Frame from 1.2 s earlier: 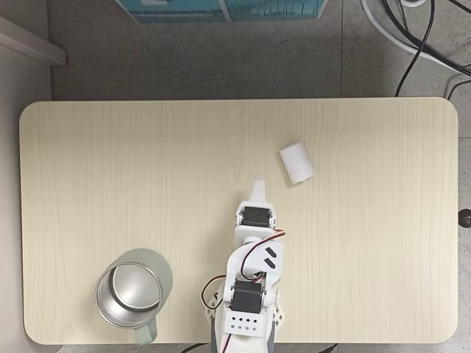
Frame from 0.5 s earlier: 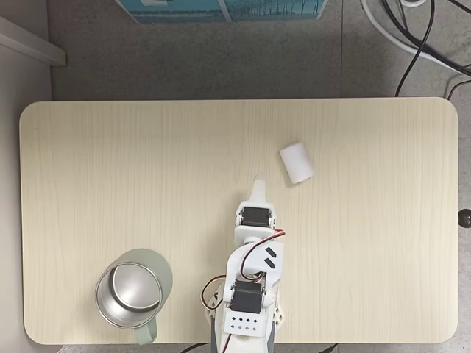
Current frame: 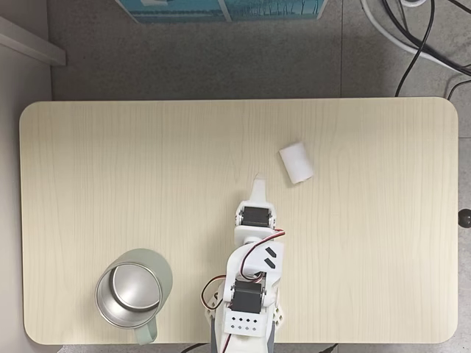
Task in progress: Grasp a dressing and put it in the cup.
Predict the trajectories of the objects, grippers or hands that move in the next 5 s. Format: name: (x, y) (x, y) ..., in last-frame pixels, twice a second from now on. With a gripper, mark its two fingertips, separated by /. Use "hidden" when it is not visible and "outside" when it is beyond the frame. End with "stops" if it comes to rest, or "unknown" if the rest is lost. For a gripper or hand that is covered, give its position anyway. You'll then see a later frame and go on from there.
white dressing roll: (297, 163) (297, 163) (297, 163) (297, 163) hidden hidden hidden hidden (212, 171) (163, 216) (143, 254)
white robot gripper: (260, 176)/(259, 180) (269, 175)/(269, 180) (304, 165)/(289, 182) (330, 154)/(296, 178) (329, 151)/(292, 173) (322, 154)/(290, 171) (314, 156)/(288, 169) (281, 150)/(264, 165) (214, 162)/(211, 180) (159, 208)/(167, 224) (138, 250)/(151, 260)

